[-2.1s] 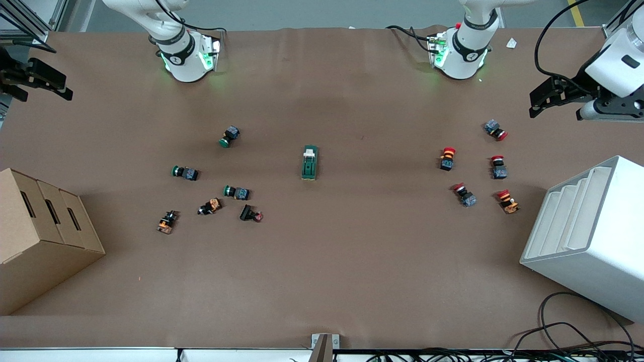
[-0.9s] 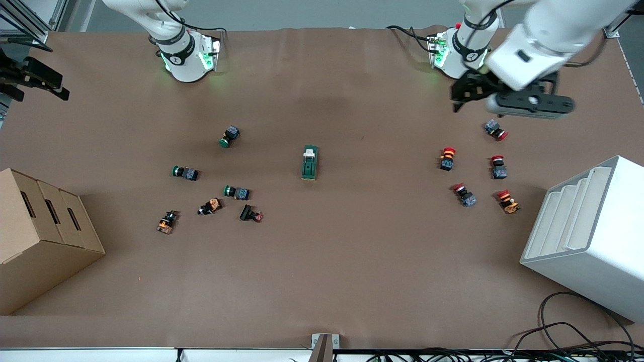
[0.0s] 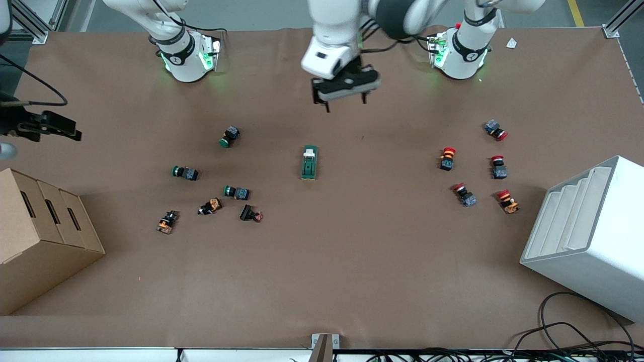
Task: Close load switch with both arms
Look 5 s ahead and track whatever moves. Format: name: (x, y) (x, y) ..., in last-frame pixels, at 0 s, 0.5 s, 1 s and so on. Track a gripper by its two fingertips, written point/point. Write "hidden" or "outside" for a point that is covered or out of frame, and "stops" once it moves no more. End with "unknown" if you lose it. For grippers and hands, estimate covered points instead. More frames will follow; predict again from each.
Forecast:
robot's left gripper: (329, 110)/(363, 102) (303, 117)/(330, 106) (300, 131)/(324, 124) (298, 139)/(322, 137) (299, 147)/(322, 146) stops
robot's right gripper: (40, 138)/(79, 137) (102, 147)/(133, 154) (184, 157)/(210, 170) (248, 160)/(271, 175) (282, 156)/(302, 170) (297, 152)/(315, 166) (305, 150)/(323, 164) (306, 151)/(324, 165) (307, 151)/(324, 166) (307, 152)/(323, 169) (307, 163)/(323, 180)

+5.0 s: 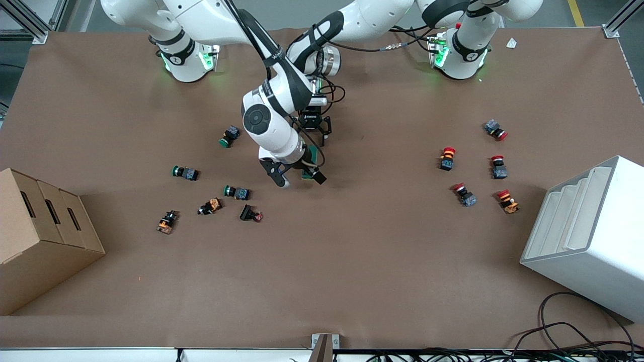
robot's left gripper: (298, 146)/(322, 146) (298, 146)/(322, 146) (298, 146)/(322, 146) (298, 146)/(322, 147) (298, 147)/(322, 147) (298, 147)/(322, 147) (296, 151)/(321, 150) (292, 154)/(319, 153) (287, 158)/(316, 156) (294, 156)/(325, 152) (309, 154)/(342, 151)
robot's right gripper: (307, 163)/(323, 180) (309, 165)/(325, 183) (308, 174)/(323, 192) (308, 176)/(323, 193) (304, 184)/(320, 201) (258, 193)/(279, 208) (180, 193)/(208, 200) (109, 178)/(142, 182) (72, 171)/(109, 172) (60, 157)/(99, 158) (51, 148)/(91, 149)

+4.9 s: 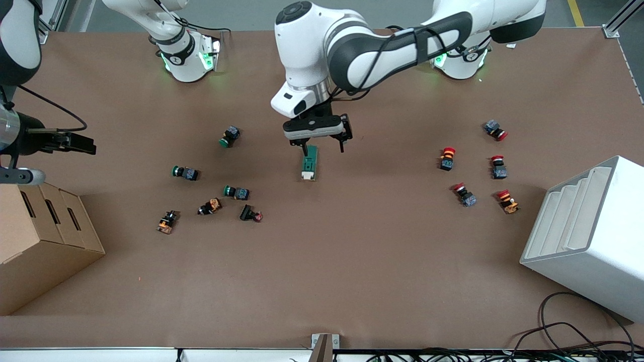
robot's left gripper: (308, 154)/(341, 151) (311, 152)/(345, 148) (317, 152)/(351, 148) (330, 154)/(367, 151) (372, 156)/(413, 155) (434, 152)/(478, 157) (517, 141)/(565, 143) (536, 112)/(582, 113) (537, 103)/(581, 104) (535, 103)/(579, 104) (532, 107)/(576, 108)
robot's right gripper: (53, 149)/(93, 150) (48, 146)/(88, 147) (36, 146)/(78, 148) (42, 137)/(84, 138) (34, 120)/(76, 122) (11, 106)/(54, 109) (18, 104)/(61, 106) (26, 99)/(69, 101) stops

